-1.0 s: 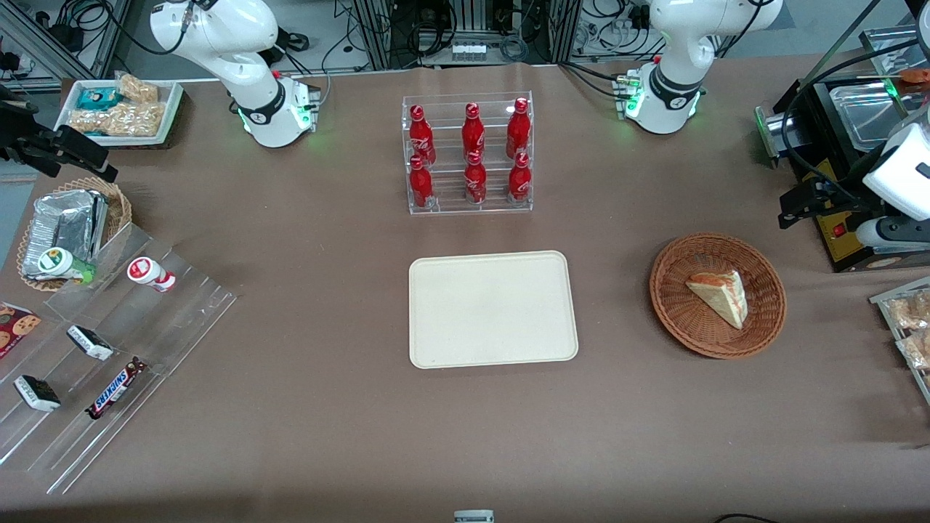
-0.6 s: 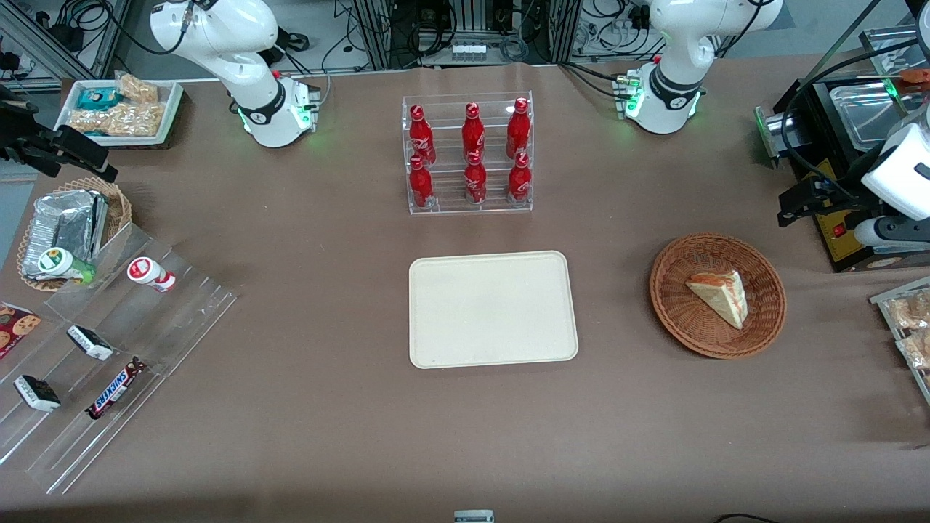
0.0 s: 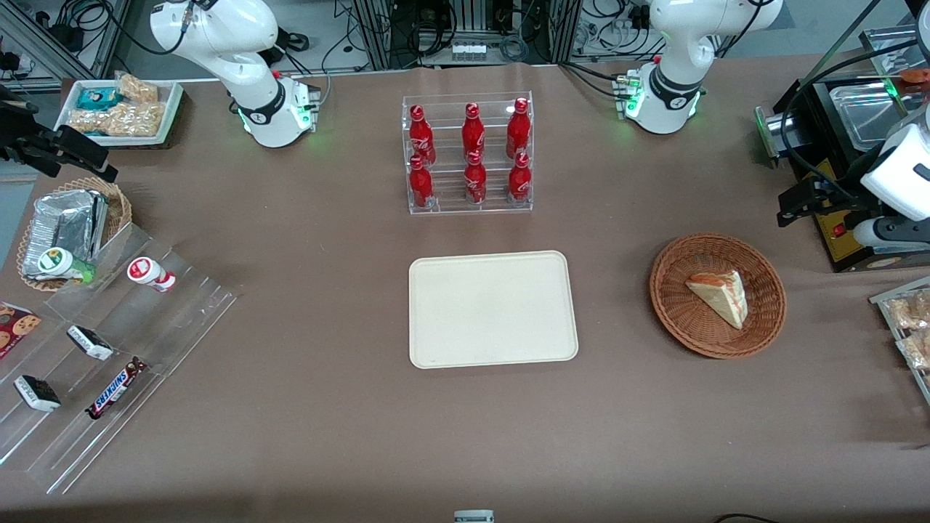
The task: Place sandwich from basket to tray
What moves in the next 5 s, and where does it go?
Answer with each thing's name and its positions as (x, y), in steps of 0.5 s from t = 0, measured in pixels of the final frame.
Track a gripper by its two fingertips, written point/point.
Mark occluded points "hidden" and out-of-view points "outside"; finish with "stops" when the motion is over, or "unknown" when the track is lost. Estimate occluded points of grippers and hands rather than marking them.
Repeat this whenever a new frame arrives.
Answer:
triangular sandwich: (722, 296) (722, 296) (722, 296) (722, 296) (722, 296) (717, 297) (673, 304) (565, 316) (509, 318) (498, 313) (494, 311)
gripper: (781, 222)/(843, 224) (759, 241)/(813, 242) (723, 267)/(768, 263) (720, 289)/(751, 265) (715, 301)/(736, 270) (722, 293)/(730, 280) (671, 294)/(676, 289) (549, 306)/(555, 303) (492, 298)/(498, 296) (493, 296)/(499, 294) (486, 297)/(504, 293)

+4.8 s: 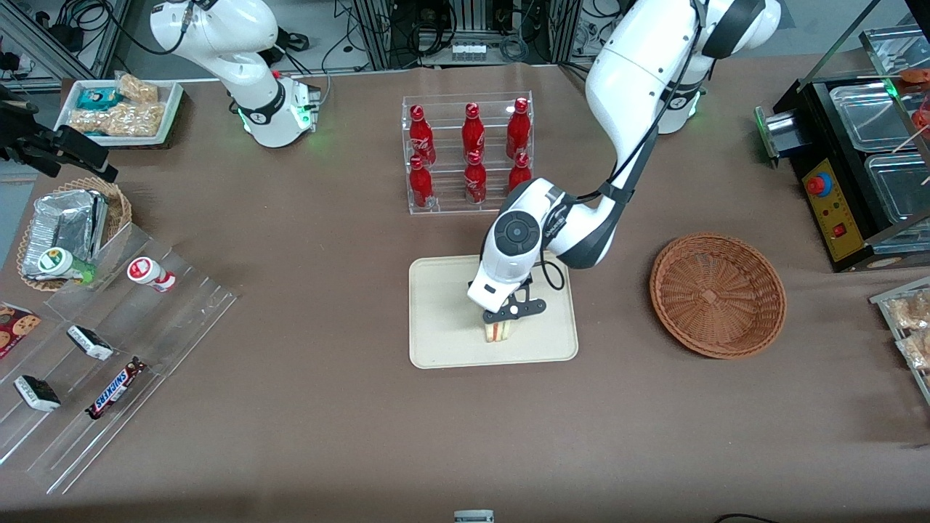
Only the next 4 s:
gripper: (492, 295)/(501, 293) (472, 297)/(509, 290) (541, 286)/(588, 272) (675, 286)/(725, 275) (757, 255)/(812, 251) (790, 226)/(849, 227) (784, 225)/(845, 227) stops

